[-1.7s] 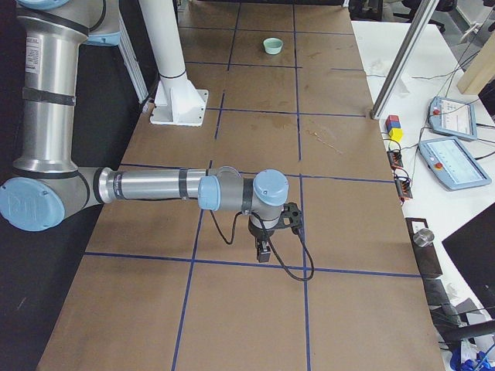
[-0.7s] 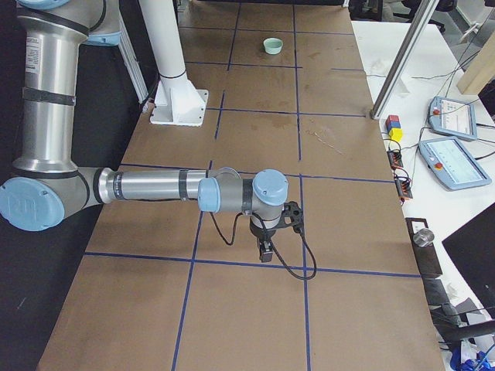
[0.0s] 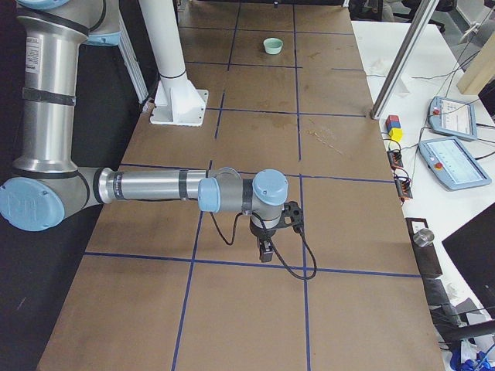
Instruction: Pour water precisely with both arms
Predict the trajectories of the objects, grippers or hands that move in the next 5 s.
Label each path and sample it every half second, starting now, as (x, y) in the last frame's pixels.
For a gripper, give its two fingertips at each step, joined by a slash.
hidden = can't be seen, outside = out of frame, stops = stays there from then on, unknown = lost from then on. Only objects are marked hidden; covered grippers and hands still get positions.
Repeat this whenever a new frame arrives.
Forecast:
mint green bowl: (273, 46) (273, 46) (273, 46) (273, 46) (274, 46) (274, 51) (275, 67) (276, 83) (276, 92) (275, 101) (275, 107)
robot's left gripper: (279, 6)/(276, 11) (276, 24)/(277, 29) (273, 38)/(275, 44) (271, 44)/(272, 48) (272, 46)/(272, 47) (276, 47)/(276, 47) (280, 54)/(280, 54) (275, 80)/(275, 80) (275, 97)/(275, 97) (274, 103)/(274, 103) (274, 102)/(275, 105)

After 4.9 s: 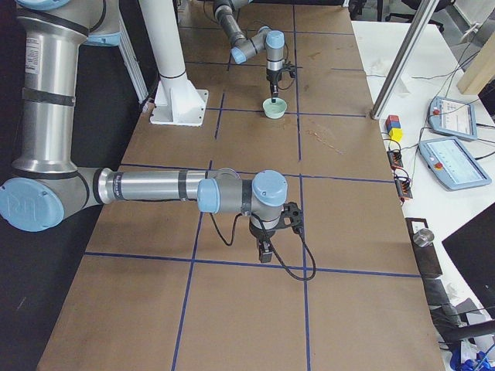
robot's left gripper: (274, 103)/(274, 104) (274, 97)/(276, 104) (278, 83)/(279, 91) (280, 66)/(280, 73) stops
robot's right gripper: (257, 232)/(262, 258) (259, 228)/(265, 254) (264, 217)/(271, 242) (269, 203)/(276, 227) (275, 184)/(279, 206) (267, 180)/(269, 201) (259, 184)/(260, 203) (258, 196)/(259, 215) (262, 201)/(262, 220) (266, 202)/(267, 221) (270, 200)/(270, 219)

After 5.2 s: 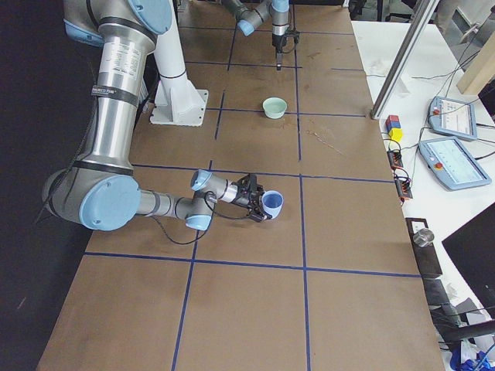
light blue cup: (271, 204) (271, 204) (272, 204) (273, 203) (274, 202) (278, 189) (281, 164) (285, 138) (287, 119) (286, 113) (284, 108)
robot's right gripper: (271, 199)/(272, 218) (273, 199)/(274, 218) (275, 197)/(275, 216) (275, 197)/(276, 215) (277, 197)/(278, 213) (281, 184)/(283, 199) (287, 159)/(292, 172) (288, 133)/(294, 145) (288, 113)/(296, 122) (290, 106)/(297, 111) (283, 104)/(290, 104)

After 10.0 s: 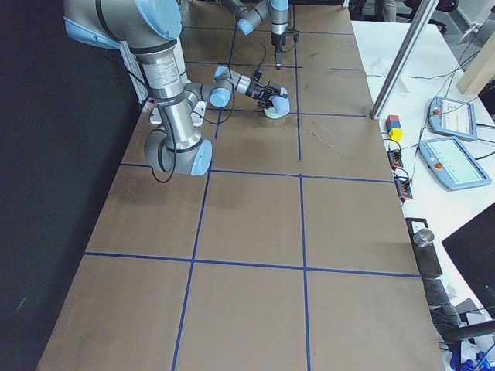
light blue cup: (281, 102) (281, 99) (284, 95) (290, 95) (299, 101) (300, 122) (296, 151) (292, 180) (289, 194) (287, 198) (284, 203)
robot's right gripper: (281, 108)/(287, 98) (281, 104)/(288, 96) (284, 98)/(290, 97) (290, 90)/(296, 96) (301, 97)/(305, 107) (304, 116)/(308, 128) (295, 145)/(299, 159) (293, 177)/(296, 193) (288, 195)/(291, 211) (286, 198)/(289, 214) (285, 199)/(288, 214)

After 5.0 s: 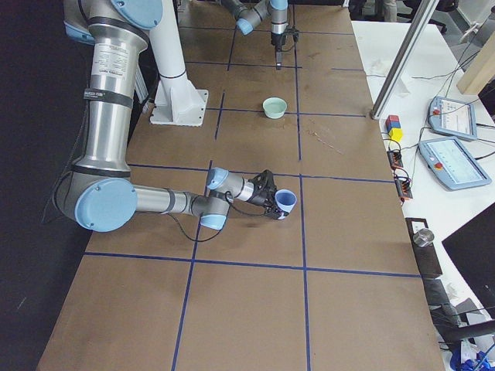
robot's right gripper: (285, 199)/(288, 214) (285, 196)/(288, 212) (284, 194)/(287, 213) (281, 194)/(284, 213) (271, 197)/(275, 216) (258, 203)/(262, 223) (248, 209)/(254, 230) (249, 218)/(255, 240) (252, 232)/(259, 257) (251, 248)/(254, 274) (253, 241)/(255, 267)

